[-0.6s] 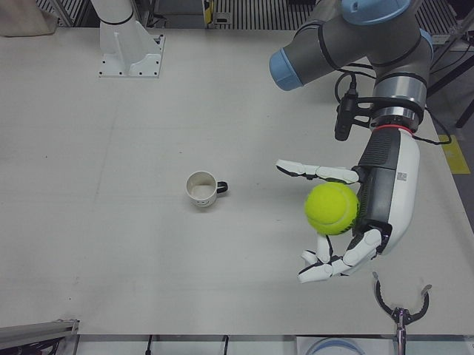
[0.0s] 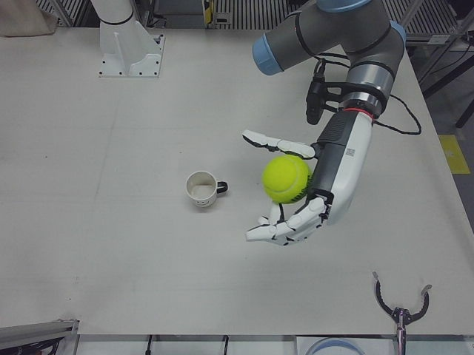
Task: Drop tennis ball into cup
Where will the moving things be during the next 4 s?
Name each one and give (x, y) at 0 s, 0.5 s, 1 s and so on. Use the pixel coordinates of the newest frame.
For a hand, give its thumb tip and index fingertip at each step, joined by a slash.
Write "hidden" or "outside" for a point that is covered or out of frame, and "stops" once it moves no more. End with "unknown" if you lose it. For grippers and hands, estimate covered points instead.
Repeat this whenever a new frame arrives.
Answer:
yellow tennis ball: (287, 179) (250, 167) (217, 157) (212, 156) (206, 155) (205, 173) (204, 182) (203, 188) (202, 191)
five-fingered robot hand: (244, 135)/(247, 237) (219, 124)/(212, 216) (196, 116)/(181, 198) (192, 126)/(178, 195) (187, 135)/(175, 192) (184, 139)/(180, 205) (182, 141)/(180, 214) (179, 141)/(179, 221) (178, 142)/(179, 225)

